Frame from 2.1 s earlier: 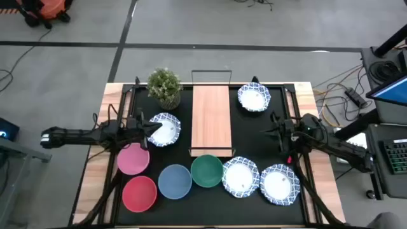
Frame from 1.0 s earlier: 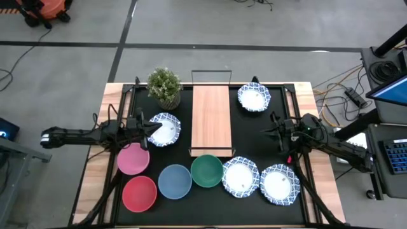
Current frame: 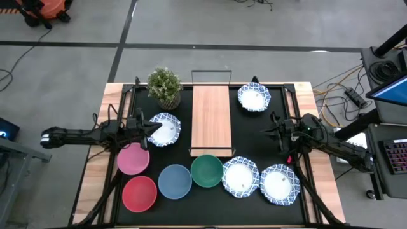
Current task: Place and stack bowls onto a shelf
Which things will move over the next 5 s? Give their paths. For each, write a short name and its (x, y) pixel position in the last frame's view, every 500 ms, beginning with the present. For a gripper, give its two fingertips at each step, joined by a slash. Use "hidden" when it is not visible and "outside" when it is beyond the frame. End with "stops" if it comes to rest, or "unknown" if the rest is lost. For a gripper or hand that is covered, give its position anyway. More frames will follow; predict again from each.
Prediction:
left gripper: (162, 124)/(162, 125) (161, 123)/(161, 124) (160, 122)/(160, 123) (157, 119)/(157, 121) (160, 119)/(160, 120) (168, 120)/(168, 122) (175, 132)/(175, 134) (177, 134)/(177, 135) (176, 132)/(176, 133) stops
right gripper: (260, 132)/(260, 131) (262, 131)/(262, 130) (266, 130)/(266, 129) (270, 131)/(270, 129) (263, 133)/(263, 131) (263, 141)/(261, 139) (270, 156)/(264, 151) (276, 167)/(264, 159) (269, 166)/(257, 159) (258, 166)/(246, 161) (257, 167)/(249, 167)

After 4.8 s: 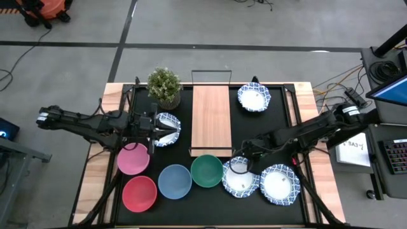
blue-and-white patterned bowl: (240, 177) (241, 176) (246, 176) (240, 160) (218, 115) (218, 102) (211, 99) stops
left gripper: (177, 130)/(177, 131) (177, 130)/(177, 131) (177, 130)/(177, 131) (177, 127)/(177, 128) (175, 120)/(175, 122) (169, 118)/(169, 120) (170, 120)/(170, 121) (170, 120)/(170, 121) (170, 120)/(170, 121) (172, 122)/(171, 124) (178, 132)/(173, 135)
right gripper: (259, 168)/(247, 167) (254, 167)/(252, 167) (260, 164)/(257, 165) (254, 148)/(252, 147) (235, 106)/(233, 104) (229, 95)/(227, 94) (223, 93)/(221, 91) (224, 94)/(217, 87) (226, 96)/(217, 87) (229, 104)/(222, 95) (236, 122)/(232, 116)

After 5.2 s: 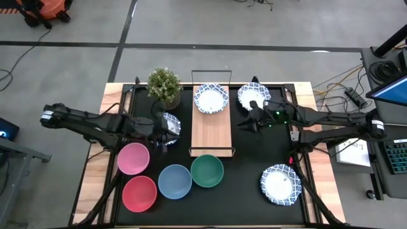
pink bowl: (134, 158) (134, 158) (134, 158) (132, 158) (133, 155) (146, 140) (173, 119) (193, 108) (203, 115) (206, 121) (207, 123)
left gripper: (181, 136)/(174, 139) (154, 162)/(141, 164) (152, 161)/(141, 161) (148, 161)/(143, 161) (145, 159)/(143, 158) (152, 148)/(150, 147) (171, 131)/(169, 130) (188, 120)/(186, 118) (196, 125)/(195, 123) (199, 130)/(198, 129) (200, 132)/(199, 130)

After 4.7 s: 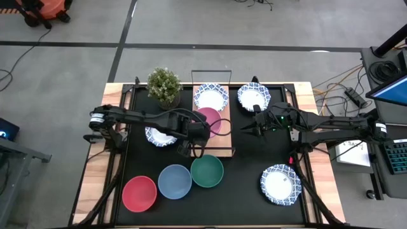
pink bowl: (206, 123) (208, 124) (209, 125) (209, 127) (210, 130) stops
left gripper: (200, 132)/(198, 130) (201, 132)/(199, 130) (202, 133)/(200, 131) (202, 135)/(200, 133) (201, 137)/(201, 133) (200, 140)/(203, 128) (196, 137)/(198, 125) (192, 133)/(192, 124) (189, 128)/(188, 120) (186, 123)/(185, 115) (184, 119)/(182, 111)
right gripper: (243, 132)/(240, 128) (243, 132)/(240, 128) (243, 132)/(240, 128) (243, 132)/(240, 128) (243, 132)/(240, 128) (243, 132)/(240, 127) (244, 127)/(242, 121) (244, 120)/(244, 112) (240, 115)/(244, 108) (240, 114)/(246, 106) (241, 112)/(248, 105)

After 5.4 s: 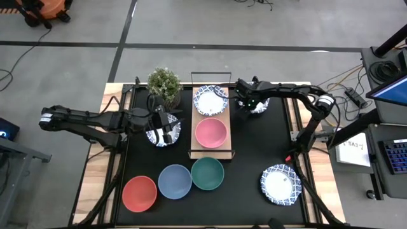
blue-and-white patterned bowl: (253, 98) (254, 99) (232, 85) (216, 86) (214, 87) (212, 93) (211, 99) stops
left gripper: (184, 119)/(182, 111) (184, 119)/(182, 111) (184, 120)/(182, 112) (184, 120)/(182, 112) (184, 120)/(182, 112) (184, 120)/(182, 112) (184, 120)/(182, 112) (181, 125)/(180, 118) (173, 149)/(178, 143) (159, 174)/(168, 170) (158, 180)/(165, 177)
right gripper: (245, 109)/(247, 107) (246, 109)/(248, 107) (233, 101)/(234, 99) (218, 102)/(218, 100) (212, 104)/(212, 102) (212, 108)/(214, 105) (212, 111)/(214, 102) (218, 125)/(220, 115) (230, 134)/(230, 124) (234, 136)/(233, 126) (234, 137)/(233, 127)

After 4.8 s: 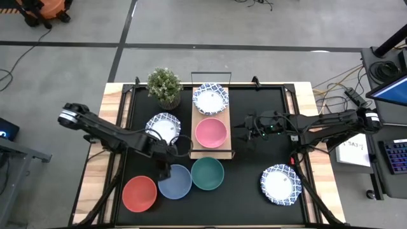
blue bowl: (175, 182) (172, 183) (173, 177) (197, 134) (204, 126) (207, 129) (210, 132) stops
left gripper: (157, 180)/(167, 176) (160, 179)/(162, 178) (160, 170)/(162, 169) (182, 133)/(184, 131) (190, 128)/(192, 127) (191, 129)/(195, 126) (191, 130)/(198, 125) (187, 129)/(195, 123) (182, 127)/(188, 119) (181, 125)/(184, 118) (181, 125)/(183, 118)
right gripper: (234, 137)/(233, 127) (234, 137)/(233, 127) (234, 137)/(233, 127) (234, 137)/(233, 127) (234, 137)/(233, 127) (234, 135)/(233, 125) (234, 132)/(233, 123) (222, 120)/(223, 114) (208, 109)/(208, 106) (200, 107)/(200, 105) (199, 113)/(199, 111)

